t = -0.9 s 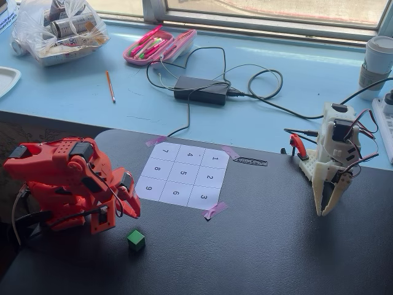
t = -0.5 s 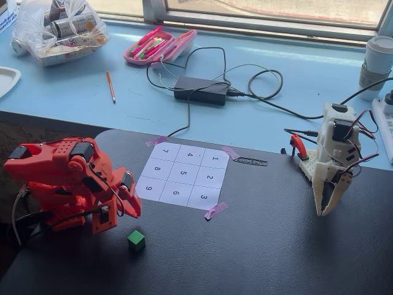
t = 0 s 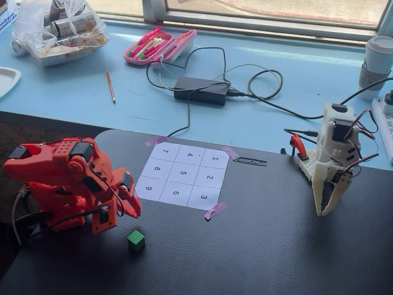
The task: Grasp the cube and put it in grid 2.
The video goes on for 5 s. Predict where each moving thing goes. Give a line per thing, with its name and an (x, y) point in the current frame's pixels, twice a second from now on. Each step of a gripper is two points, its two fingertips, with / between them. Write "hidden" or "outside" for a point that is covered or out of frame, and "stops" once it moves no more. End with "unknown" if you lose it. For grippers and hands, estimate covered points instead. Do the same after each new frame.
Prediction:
left gripper: (139, 216)/(136, 218) (139, 216)/(136, 218) (139, 215)/(136, 217) (138, 210)/(131, 212) (143, 227)/(126, 224) (146, 240)/(123, 232) (139, 246)/(125, 237) (147, 242)/(133, 233) (165, 221)/(151, 216) (185, 197)/(172, 196) (205, 173)/(194, 177)

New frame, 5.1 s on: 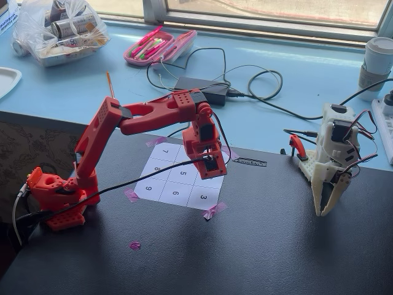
left gripper: (209, 168)/(198, 173) (210, 171)/(200, 176) (211, 174)/(201, 179) (216, 170)/(198, 178) (230, 126)/(198, 138) (182, 174)/(148, 183) (169, 187)/(141, 201) (158, 207)/(136, 216) (142, 216)/(136, 219) stops

